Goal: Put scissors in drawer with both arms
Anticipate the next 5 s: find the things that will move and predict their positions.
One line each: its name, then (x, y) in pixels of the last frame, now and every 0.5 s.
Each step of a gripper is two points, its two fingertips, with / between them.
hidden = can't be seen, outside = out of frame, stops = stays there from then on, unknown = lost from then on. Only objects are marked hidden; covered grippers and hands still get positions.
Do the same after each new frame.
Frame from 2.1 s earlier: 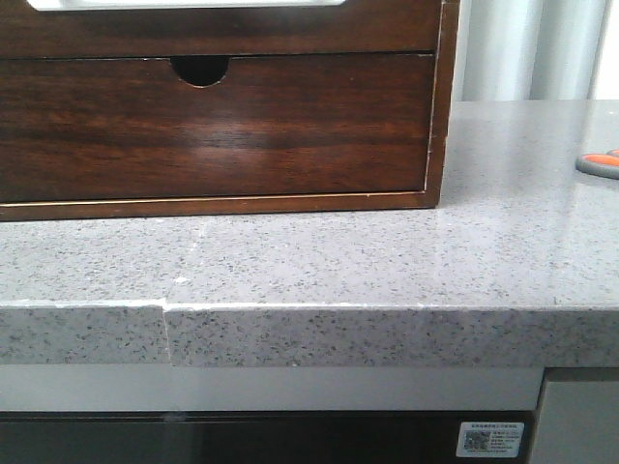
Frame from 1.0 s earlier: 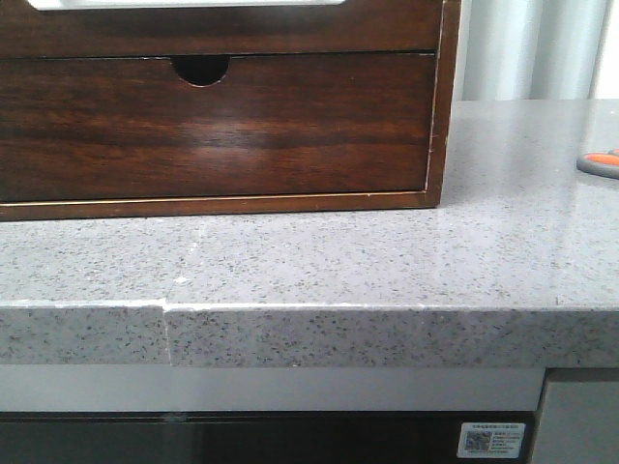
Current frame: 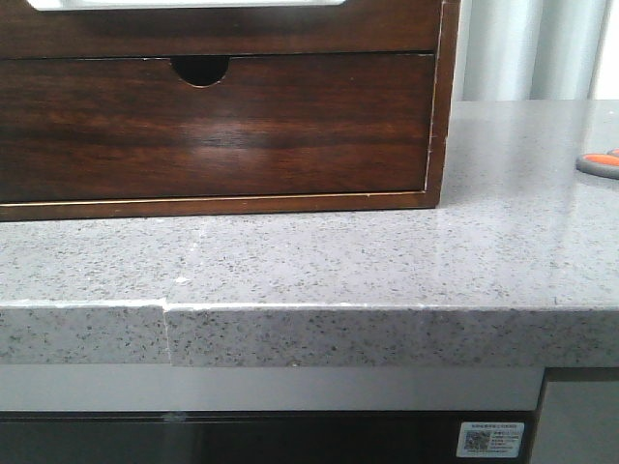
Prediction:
dark wooden drawer with white handle: (221, 27) (221, 27) (221, 27) (221, 27) (221, 27) (221, 27) (221, 27) (221, 27) (221, 26) (222, 26) (237, 30)
left gripper: outside outside outside outside outside outside (74, 43)/(64, 35) (94, 14)/(77, 4) (98, 5)/(85, 0) (93, 5)/(82, 0) outside

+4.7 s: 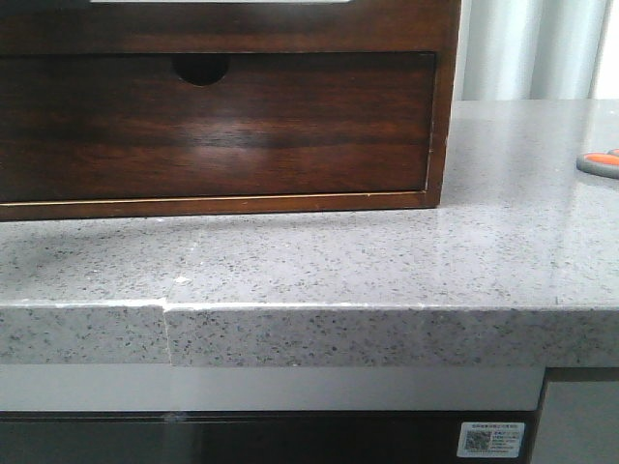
dark wooden drawer with white handle: (222, 26) (247, 32) (256, 36) (263, 43) stops
grey and orange scissors: (602, 164) (602, 164) (602, 164) (602, 164) (602, 164) (602, 164) (602, 164) (602, 164) (602, 164) (598, 164) (603, 97)

